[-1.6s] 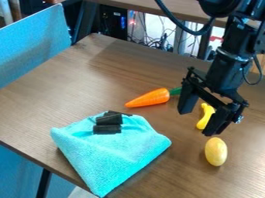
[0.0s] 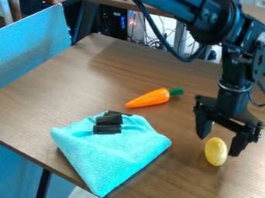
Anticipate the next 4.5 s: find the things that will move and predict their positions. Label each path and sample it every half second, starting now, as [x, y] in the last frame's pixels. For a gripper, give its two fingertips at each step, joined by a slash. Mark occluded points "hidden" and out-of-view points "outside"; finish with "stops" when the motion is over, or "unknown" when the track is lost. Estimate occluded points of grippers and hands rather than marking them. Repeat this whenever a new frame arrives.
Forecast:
yellow egg-shaped toy: [216, 152] [215, 147] [215, 143] [200, 132] [132, 91] [77, 60] [75, 71] [73, 80] [75, 80] [76, 81]
robot gripper: [202, 138]/[233, 155] [201, 137]/[229, 155] [200, 136]/[225, 155] [187, 128]/[208, 147] [124, 88]/[140, 104] [73, 59]/[84, 71] [69, 71]/[80, 81] [67, 80]/[78, 89] [68, 80]/[81, 89] [70, 79]/[84, 89]

